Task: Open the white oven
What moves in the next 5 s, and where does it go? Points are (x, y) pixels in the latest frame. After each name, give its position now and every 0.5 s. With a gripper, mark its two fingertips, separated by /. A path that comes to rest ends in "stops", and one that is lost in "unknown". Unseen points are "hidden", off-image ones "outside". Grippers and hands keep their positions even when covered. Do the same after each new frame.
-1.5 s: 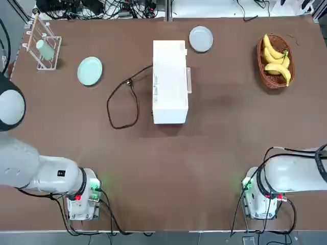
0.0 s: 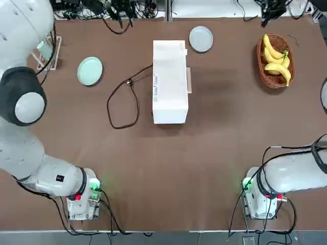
white oven door: (187, 85) (187, 85) (187, 85) (187, 85) (187, 85) (188, 85) (190, 86) (192, 88) (195, 94) stops
left gripper: (122, 28)/(132, 27) (142, 48)/(148, 48) (158, 66)/(161, 66) (158, 69)/(161, 69) (158, 70)/(160, 70) (158, 70)/(160, 70) (158, 70)/(160, 70) (158, 70)/(160, 70) (158, 70)/(160, 70) (157, 69)/(160, 69) outside
right gripper: (262, 26)/(264, 27) (229, 45)/(231, 46) (201, 62)/(203, 64) (194, 74)/(196, 75) (190, 78)/(192, 79) (190, 79)/(192, 81) (194, 80)/(196, 81) (198, 81)/(201, 82) (207, 86)/(209, 87) (227, 83)/(229, 85) outside

